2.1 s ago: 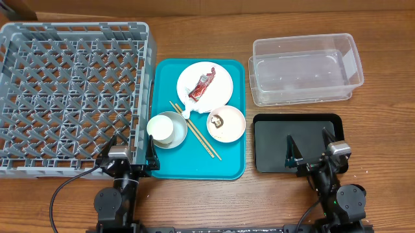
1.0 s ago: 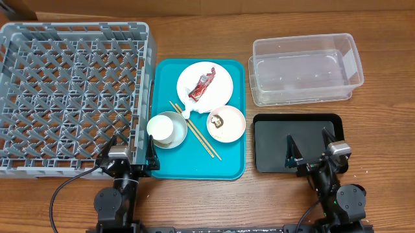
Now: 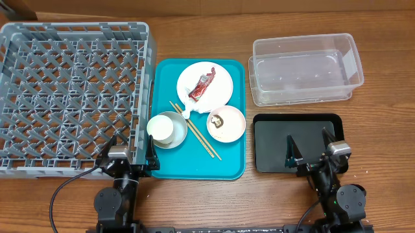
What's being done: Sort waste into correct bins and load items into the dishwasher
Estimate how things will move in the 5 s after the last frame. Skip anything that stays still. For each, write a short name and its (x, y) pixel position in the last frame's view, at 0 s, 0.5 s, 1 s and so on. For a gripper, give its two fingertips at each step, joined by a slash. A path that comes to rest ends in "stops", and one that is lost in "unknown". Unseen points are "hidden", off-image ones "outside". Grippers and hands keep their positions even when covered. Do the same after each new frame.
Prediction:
crumpled white napkin: (202, 100) (202, 100) (202, 100) (202, 100) (202, 100) (202, 100) (200, 99) (202, 87) (208, 65) (259, 49) (284, 66)
robot's left gripper: (117, 137)/(151, 136) (112, 142)/(147, 139) (112, 141)/(147, 135) (112, 139)/(147, 133) stops
robot's right gripper: (289, 135)/(322, 130) (290, 131)/(322, 129) (279, 113)/(311, 115) (259, 84)/(288, 83) (209, 64)/(239, 59) (187, 85)/(215, 79) (194, 100)/(208, 96) (205, 91)/(206, 91) (217, 72)/(218, 72) (304, 39)/(306, 40) (282, 34)/(303, 43)

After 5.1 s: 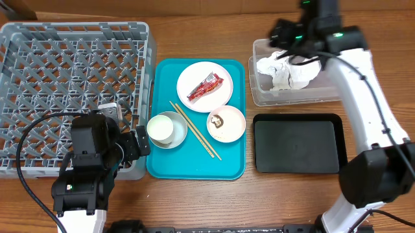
red wrapper: (206, 87) (206, 87) (206, 88) (215, 91) (251, 67) (278, 74) (282, 76) stops
robot's right gripper: (263, 36)/(286, 43) (196, 69)/(220, 70) (195, 83)/(217, 89) (210, 94)/(211, 94) (256, 55)/(257, 55) (277, 58)/(294, 64) (288, 76)/(306, 81) (224, 113)/(243, 108) (202, 132)/(216, 126) (210, 140)/(219, 136) (217, 142)/(222, 139)

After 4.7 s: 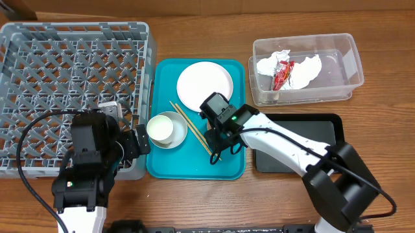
small pale pink bowl: (226, 124) hidden (231, 124) (245, 112) (267, 117) (282, 120) (286, 118) (290, 117) (291, 119) (281, 107) (233, 75)
brown food scrap: hidden hidden hidden hidden hidden (290, 123) (299, 130) (308, 138) (312, 140) (312, 140) hidden
white rice: hidden hidden (230, 126) (246, 114) (270, 120) (287, 126) (292, 132) (296, 138) stops
robot's right gripper: (213, 144)/(221, 139) (217, 140)/(218, 139) (217, 134)/(217, 133) (234, 105)/(234, 105) (269, 100)/(270, 100) (283, 110)/(283, 110) (298, 109)/(298, 109) (302, 102)/(302, 103) (302, 102)/(301, 102) (282, 103)/(282, 103) (225, 77)/(225, 77)

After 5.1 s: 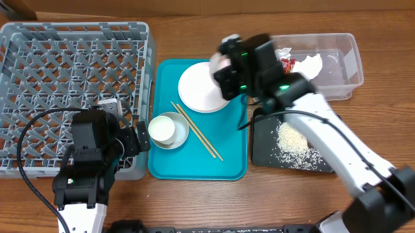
small pale pink bowl: (222, 67) (211, 84) (209, 88) stops
white cup: (163, 129) (163, 129) (163, 129) (163, 129) (169, 119) (180, 102) (215, 69) (209, 77) (206, 83) (205, 84) (203, 85)
robot's left gripper: (109, 132)/(144, 126) (109, 132)/(144, 126) (109, 132)/(144, 126) (109, 132)/(144, 126) (110, 132)/(145, 126) (111, 132)/(146, 126) (151, 97)/(178, 101) (182, 81)/(193, 99) (195, 77)/(203, 103) (198, 75)/(205, 102) (199, 77)/(205, 101)
robot's right gripper: (213, 76)/(213, 76) (200, 97)/(201, 97) (194, 102)/(202, 97) (169, 129)/(181, 122) (174, 127)/(182, 124) (190, 108)/(191, 108) (226, 72)/(226, 72) (218, 81)/(218, 82) (213, 88)/(213, 88) (212, 90)/(212, 90) (210, 92)/(210, 92)

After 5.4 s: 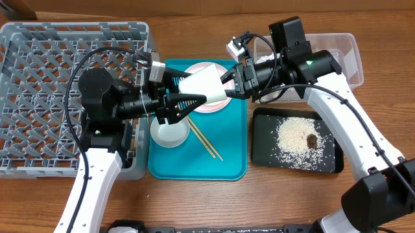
white cup: (202, 85) (193, 83) (148, 90) (88, 121) (95, 133) (103, 136) hidden (103, 136) stops
robot's left gripper: (200, 80)/(204, 97) (190, 78)/(197, 90) (133, 98)/(147, 95) (77, 135)/(93, 122) (84, 143)/(101, 128) (83, 125)/(107, 104) (151, 103)/(182, 103) (177, 126)/(196, 131) (185, 130)/(188, 131) stops
robot's right gripper: (210, 92)/(210, 92) (212, 88)/(215, 91) (260, 84)/(266, 87) (296, 88)/(304, 91) (297, 88)/(305, 91) (296, 90)/(305, 93) (295, 89)/(307, 94) stops

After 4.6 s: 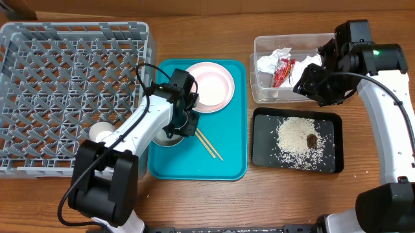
light grey bowl: (170, 129) (170, 129) (161, 114) (140, 77) (111, 74) (114, 72) (106, 76) (101, 86) (99, 91) stops
robot's left gripper: (184, 130)/(189, 131) (184, 133)/(188, 134) (186, 132)/(186, 132) (160, 83)/(160, 83) (118, 74)/(119, 74) (115, 70)/(115, 70) (100, 82)/(101, 78) (87, 91)/(94, 80) (144, 63)/(170, 70) (203, 76)/(226, 91) (203, 95)/(212, 101)
robot's right gripper: (295, 90)/(307, 96) (295, 91)/(307, 96) (295, 91)/(307, 97) (295, 92)/(307, 97) (295, 92)/(307, 98) (295, 93)/(307, 98) (295, 94)/(307, 99) (295, 94)/(308, 99) (305, 94)/(320, 100) (309, 94)/(327, 101) (309, 94)/(327, 101)

